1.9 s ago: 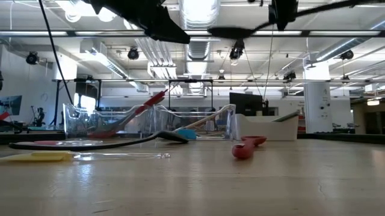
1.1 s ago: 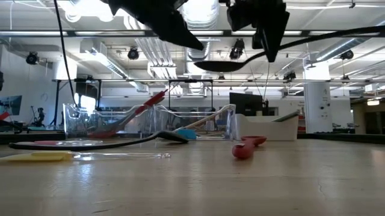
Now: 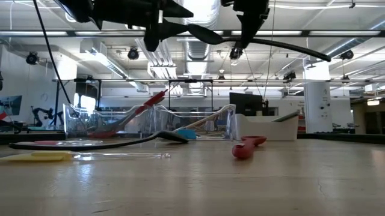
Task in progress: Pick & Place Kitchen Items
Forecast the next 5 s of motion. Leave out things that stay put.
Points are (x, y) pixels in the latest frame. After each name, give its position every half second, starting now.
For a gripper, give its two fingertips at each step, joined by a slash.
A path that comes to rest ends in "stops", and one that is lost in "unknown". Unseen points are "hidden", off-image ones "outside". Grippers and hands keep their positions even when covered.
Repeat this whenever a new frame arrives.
black serving spoon: (253, 41) (247, 35) (241, 28) (235, 27) (238, 26) (235, 25) (229, 26) (222, 26) (224, 27) (228, 27) (231, 34)
robot's left gripper: (189, 28)/(192, 17) (184, 36)/(189, 26) (185, 29)/(190, 18) (184, 25)/(188, 15) (187, 17)/(187, 17) (187, 20)/(187, 20) (185, 18)/(185, 17) (177, 19)/(177, 18) (176, 24)/(177, 23) (176, 26)/(179, 22) (175, 23)/(175, 21)
robot's right gripper: (244, 48)/(245, 48) (240, 43)/(241, 42) (234, 37)/(235, 37) (220, 31)/(221, 31) (220, 30)/(221, 31) (246, 39)/(248, 41) (261, 40)/(263, 41) (269, 51)/(270, 50) (271, 51)/(271, 50) (275, 46)/(276, 46) (300, 56)/(298, 57)

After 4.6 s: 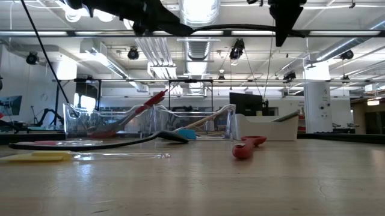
black serving spoon: (229, 28) (232, 36) (235, 44) (235, 52) (224, 57) (214, 63) (161, 58) (146, 81) (138, 93) (135, 106) (130, 111)
robot's left gripper: (175, 26)/(178, 22) (178, 27)/(177, 25) (207, 46)/(204, 46) (215, 64)/(212, 67) (215, 57)/(214, 58) (194, 74)/(193, 74) (153, 69)/(152, 69) (137, 91)/(137, 91) (134, 100)/(133, 99) (131, 112)/(131, 112) (131, 108)/(132, 106)
robot's right gripper: (279, 47)/(279, 46) (302, 56)/(300, 57) (303, 57)/(302, 58) (304, 57)/(302, 58) (304, 57)/(302, 59) (302, 44)/(301, 48) (297, 28)/(299, 32) (286, 31)/(286, 35) stops

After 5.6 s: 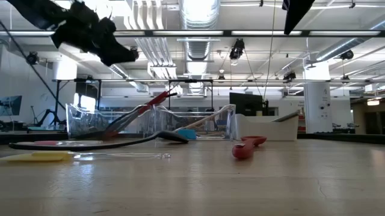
pink spatula with clear handle: (68, 143) (68, 143) (68, 143) (68, 143) (68, 143) (62, 142) (57, 141) (95, 114) (137, 88) (191, 79) (196, 103)
robot's left gripper: (134, 59)/(133, 54) (118, 57)/(114, 52) (69, 93)/(68, 90) (49, 113)/(49, 113) (39, 126)/(37, 128) (33, 138)/(32, 141) (28, 144)/(28, 145) (47, 133)/(46, 133) (125, 91)/(125, 91) (182, 88)/(182, 88) (178, 116)/(178, 116)
robot's right gripper: (287, 33)/(287, 35) (283, 32)/(283, 33) (281, 31)/(281, 33) (280, 31)/(280, 33) (279, 31)/(278, 32) (279, 31)/(278, 32) stops

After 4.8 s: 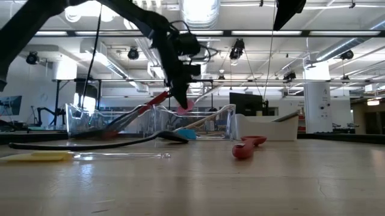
pink spatula with clear handle: (197, 100) (194, 109) (199, 129) stops
robot's left gripper: (182, 108)/(182, 108) (178, 119)/(178, 119) (180, 112)/(182, 113) (188, 62)/(190, 61) (179, 19)/(178, 16) (158, 65)/(156, 66) (161, 75)/(159, 76) stops
robot's right gripper: (276, 30)/(276, 31) (276, 30)/(276, 31) (276, 30)/(275, 31) (276, 30)/(275, 31) (276, 30)/(276, 31) (302, 25)/(301, 27) outside outside outside outside outside

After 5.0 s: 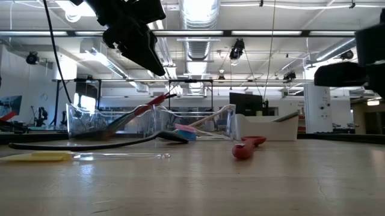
grey-green spatula: hidden (363, 80) (334, 48) (298, 8) hidden hidden hidden hidden hidden hidden hidden
robot's left gripper: (161, 73)/(160, 73) (161, 73)/(160, 73) (162, 73)/(160, 74) (175, 67)/(175, 68) (212, 7)/(213, 1) outside outside outside outside outside outside
robot's right gripper: outside (374, 96)/(370, 96) (301, 23)/(301, 23) outside outside outside outside outside outside outside outside

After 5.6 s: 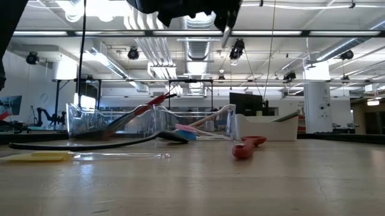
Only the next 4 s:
grey-green spatula: (228, 29) (221, 35) (214, 42) (210, 46) (211, 45) (212, 44) (229, 54) (257, 72) (265, 74)
robot's left gripper: outside (232, 40)/(232, 39) (215, 54)/(215, 53) (211, 51)/(211, 51) (214, 49)/(214, 48) (215, 47)/(215, 47) (215, 48)/(215, 46) (182, 60)/(182, 60) (177, 46)/(177, 45)
robot's right gripper: outside outside (261, 9)/(260, 16) (248, 7)/(248, 14) (242, 17)/(242, 22) (241, 22)/(241, 24) (243, 25)/(243, 26) (279, 47)/(279, 47) (286, 58)/(286, 58)

